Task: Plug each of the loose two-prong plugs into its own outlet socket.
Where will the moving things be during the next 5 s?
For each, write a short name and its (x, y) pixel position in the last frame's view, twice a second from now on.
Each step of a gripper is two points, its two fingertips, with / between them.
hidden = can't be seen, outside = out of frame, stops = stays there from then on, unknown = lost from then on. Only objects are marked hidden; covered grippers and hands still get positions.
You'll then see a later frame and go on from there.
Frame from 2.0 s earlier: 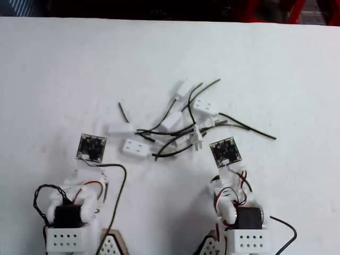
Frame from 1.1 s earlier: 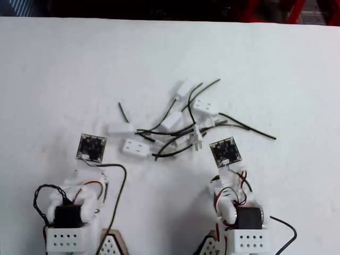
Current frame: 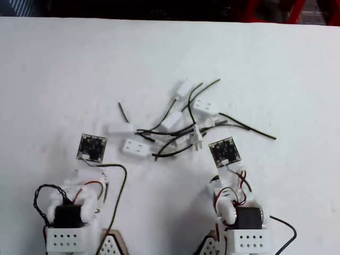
white two-prong plug with black cord: (197, 137) (197, 137) (197, 137) (197, 137) (197, 137) (197, 139) (199, 144) (194, 147) (184, 149) hidden hidden
left gripper: (91, 171)/(97, 172) (76, 170)/(82, 170) (79, 170)/(84, 170) (80, 169)/(86, 170) (81, 168)/(86, 169) (82, 168)/(88, 170) (82, 168)/(88, 170) (83, 164)/(89, 166) (86, 147)/(95, 148) (91, 117)/(107, 118) (124, 124)/(142, 130)
right gripper: (216, 177)/(222, 175) (222, 169)/(239, 167) (213, 156)/(230, 152) (199, 132)/(217, 126) (189, 130)/(207, 125) (190, 140)/(205, 135) (192, 142)/(204, 139) (187, 146)/(198, 141) (171, 154)/(181, 147) (156, 166)/(165, 157) (153, 173)/(162, 164)

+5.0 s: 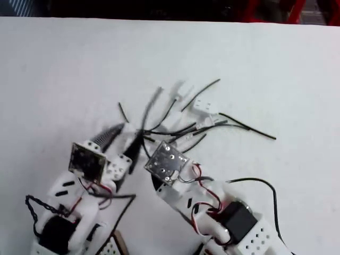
white outlet socket with black cord: (137, 148) (137, 148) (137, 148) (137, 148) (137, 148) (139, 147) (141, 146) (144, 145) (142, 140) (141, 140) (142, 145)
white outlet socket with black cord: (171, 122) (171, 122) (171, 122) (171, 122) (171, 122) (171, 122) (171, 122) (170, 119) (170, 112) (169, 109) (169, 109)
white outlet socket with black cord: (184, 90) (184, 90) (184, 90) (184, 90) (184, 90) (184, 90) (184, 90) (184, 89) (182, 85) (181, 82) (181, 82)
white two-prong plug with black cord: (182, 140) (182, 140) hidden hidden hidden hidden hidden hidden (180, 127) stops
white two-prong plug with black cord: hidden hidden hidden hidden (166, 146) (166, 146) (166, 146) (166, 141) (166, 135) (166, 132) (166, 132)
left gripper: (124, 124)/(142, 130) (136, 134)/(153, 143) (132, 137)/(148, 148) (124, 139)/(138, 151) (116, 140)/(129, 154) (123, 139)/(128, 156) (133, 137)/(134, 157) (138, 135)/(137, 155) (135, 134)/(140, 154) (130, 131)/(142, 151) (113, 127)/(131, 142)
right gripper: (153, 173)/(162, 164) (154, 174)/(163, 165) (159, 167)/(169, 159) (165, 158)/(175, 151) (171, 149)/(181, 143) (172, 147)/(183, 141) (178, 142)/(189, 137) (180, 140)/(190, 135) (180, 140)/(190, 135) (180, 140)/(190, 135) (176, 143)/(187, 138)

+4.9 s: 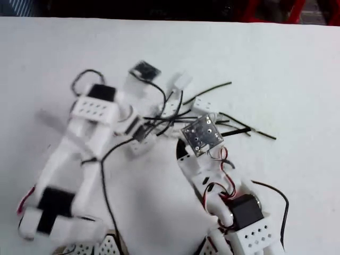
left gripper: (121, 123)/(139, 140) (80, 145)/(98, 149) (71, 152)/(83, 154) (67, 155)/(78, 156) stops
right gripper: (180, 140)/(190, 135) (163, 154)/(173, 147) (140, 155)/(149, 147) (130, 151)/(139, 142) (133, 143)/(142, 135) (135, 146)/(144, 138) (135, 146)/(144, 138) (135, 146)/(144, 138) (135, 146)/(145, 139) stops

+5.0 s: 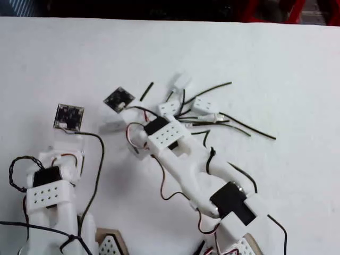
white outlet socket with black cord: (143, 148) (151, 151) hidden hidden hidden hidden hidden hidden hidden (211, 84) (211, 84)
white two-prong plug with black cord: (209, 117) (209, 117) hidden hidden (209, 117) (209, 117) (209, 117) hidden hidden (195, 151) (196, 152)
right gripper: (136, 148)/(146, 141) (141, 149)/(151, 141) (173, 108)/(184, 101) (186, 96)/(198, 91) (198, 84)/(211, 80) (199, 91)/(208, 82) (199, 104)/(203, 89) (201, 120)/(205, 103) (203, 136)/(207, 116) (194, 150)/(200, 134) (192, 154)/(198, 143)

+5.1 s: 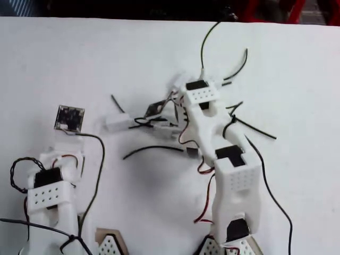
white two-prong plug with black cord: (196, 152) (197, 151) (198, 149) (178, 141) (156, 150) (154, 157) (157, 161) (158, 161) (159, 161) (157, 162) hidden
left gripper: (67, 156)/(78, 157) (67, 156)/(78, 157) (67, 156)/(78, 157) (67, 156)/(78, 157) (70, 152)/(81, 154) (91, 137)/(104, 140) (116, 135)/(130, 140) (129, 138)/(144, 146) (117, 132)/(131, 138) (126, 137)/(140, 143) (144, 148)/(154, 156)
right gripper: (192, 155)/(198, 144) (193, 155)/(199, 144) (195, 152)/(201, 142) (175, 147)/(184, 138) (148, 152)/(159, 145) (147, 156)/(158, 150) (149, 158)/(160, 152) (149, 159)/(161, 152) (150, 157)/(162, 151) (149, 160)/(160, 154) (149, 162)/(160, 156)

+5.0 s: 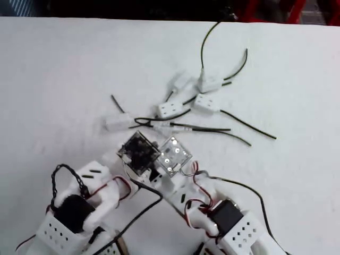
white outlet socket with black cord: (118, 122) (118, 122) hidden hidden hidden (118, 122) hidden hidden hidden hidden (140, 152)
left gripper: (144, 148)/(154, 156) (146, 152)/(155, 161) (131, 143)/(142, 155) (117, 133)/(129, 148) (114, 125)/(126, 142) (114, 118)/(125, 136) (114, 116)/(122, 130) (119, 118)/(129, 131) (127, 137)/(137, 150) (126, 132)/(138, 147) (124, 128)/(138, 143)
right gripper: (149, 162)/(160, 156) (148, 165)/(159, 158) (158, 157)/(169, 151) (169, 149)/(179, 143) stops

